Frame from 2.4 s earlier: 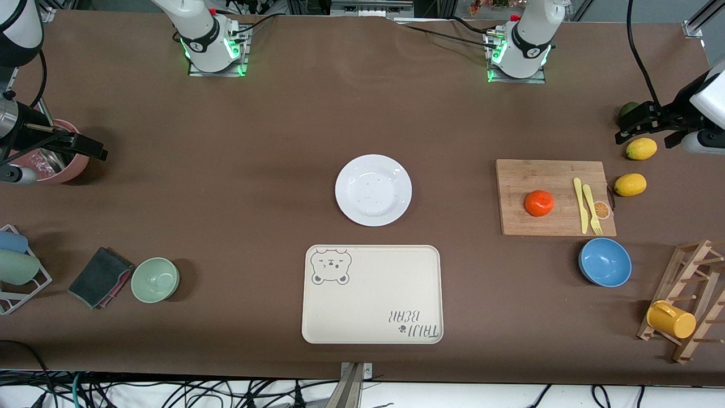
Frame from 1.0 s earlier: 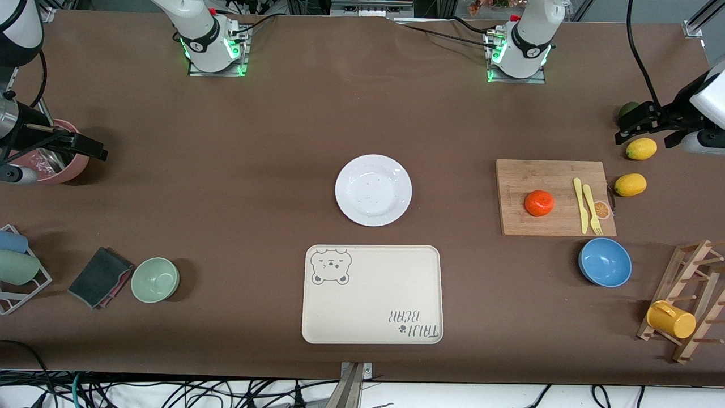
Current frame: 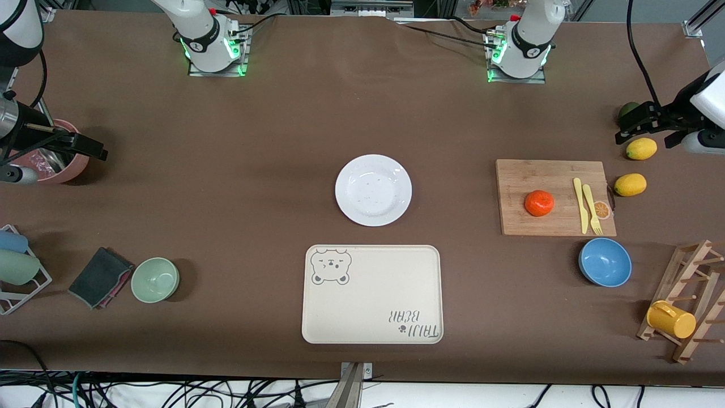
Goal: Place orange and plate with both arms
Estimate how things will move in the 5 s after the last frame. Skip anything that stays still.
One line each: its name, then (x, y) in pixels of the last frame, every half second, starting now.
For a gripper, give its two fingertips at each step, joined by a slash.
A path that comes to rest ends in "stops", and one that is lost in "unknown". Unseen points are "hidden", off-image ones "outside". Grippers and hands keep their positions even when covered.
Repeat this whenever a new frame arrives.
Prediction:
robot's left gripper: (618, 140)/(663, 144) (618, 140)/(663, 144) (619, 142)/(665, 145) (618, 139)/(663, 142) (618, 138)/(663, 141) (616, 138)/(661, 142) (617, 143)/(660, 146) (595, 168)/(634, 170) (567, 187)/(601, 187) (547, 198)/(578, 199) (533, 202)/(562, 203)

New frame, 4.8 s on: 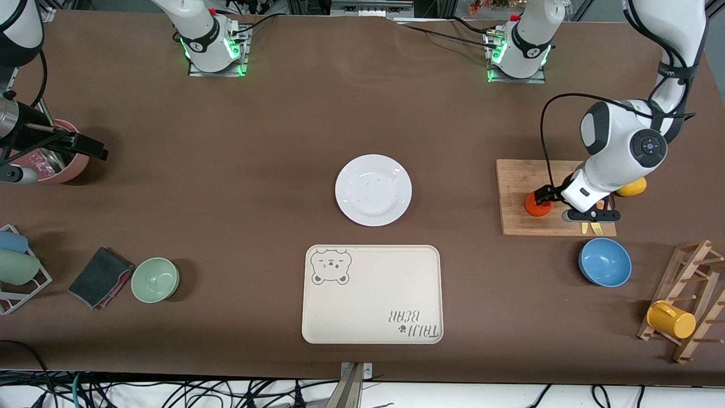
orange: (539, 203) (539, 203) (539, 203) (539, 204) (521, 204) (464, 192) (415, 183) (390, 188) (379, 190) stops
robot's left gripper: (537, 202)/(567, 203) (531, 203)/(560, 203) (527, 206)/(555, 206) (529, 207)/(551, 207) (515, 208)/(539, 210) (444, 190)/(469, 193) (392, 174)/(417, 176) (372, 187)/(396, 187) (367, 189)/(390, 189) (362, 190)/(391, 189) (394, 201)/(426, 196)

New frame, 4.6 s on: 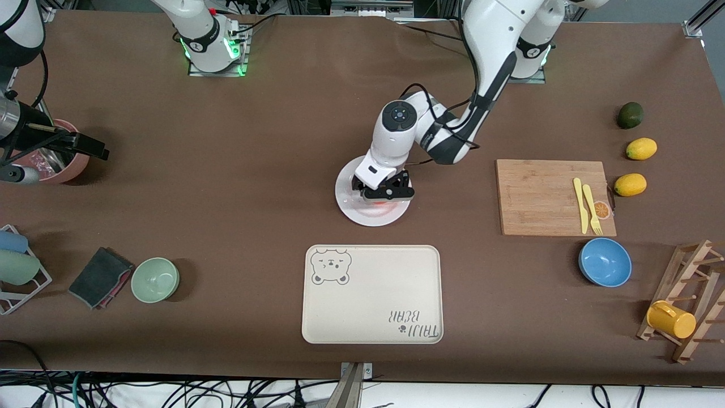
robot's left gripper: (362, 192)/(391, 191) (410, 203)/(443, 196) (499, 189)/(535, 182) (563, 166)/(603, 161) (590, 142)/(631, 136) stops
robot's right gripper: (65, 149)/(105, 156) (71, 150)/(112, 155) (72, 150)/(112, 155) (76, 150)/(117, 155) (139, 160)/(178, 160) (253, 196)/(284, 196) (298, 198)/(324, 203) (317, 192)/(339, 193) (318, 182)/(335, 179) (327, 183)/(344, 179) (334, 188)/(350, 184)

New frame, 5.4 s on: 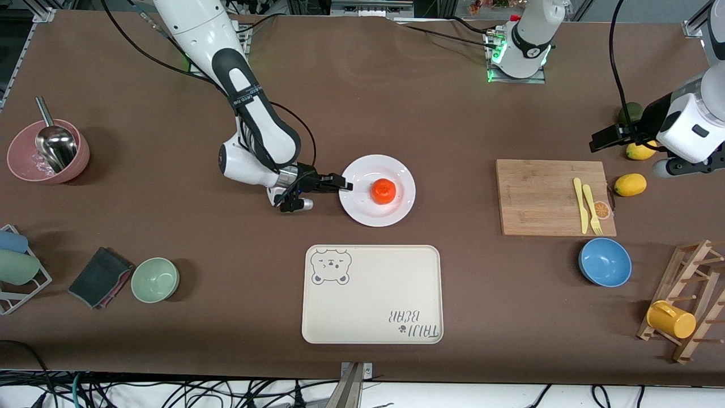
orange: (383, 192) (386, 193) (387, 197) (386, 230) (385, 262) (384, 292) (383, 295) stops
white plate: (377, 190) (381, 192) (381, 196) (380, 227) (379, 258) (378, 286) (377, 289) stops
robot's right gripper: (342, 189)/(352, 187) (347, 189)/(347, 189) (346, 192)/(347, 192) (344, 205)/(345, 205) (344, 236)/(344, 236) (346, 269)/(346, 269) (344, 274)/(344, 274) (338, 272)/(347, 276) (333, 274)/(347, 278) (331, 276)/(347, 277) (314, 264)/(335, 260)

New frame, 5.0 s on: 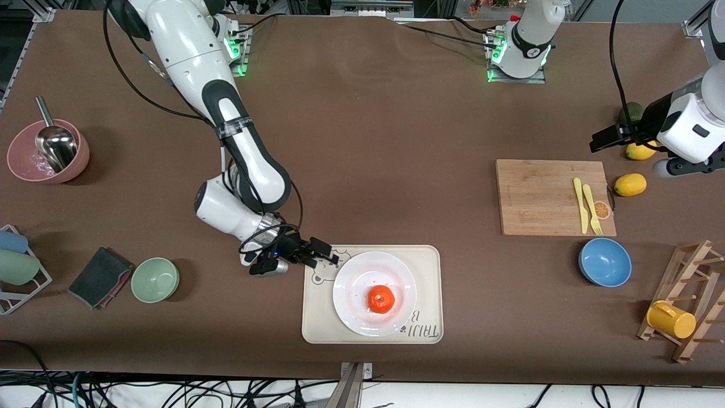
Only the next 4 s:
robot's right gripper: (316, 265)/(337, 261) (271, 245)/(294, 235) (213, 211)/(241, 198) (182, 184)/(217, 175) (154, 155)/(195, 159) (84, 135)/(126, 139) (72, 132)/(114, 135) (68, 147)/(112, 151) (68, 148)/(112, 151)

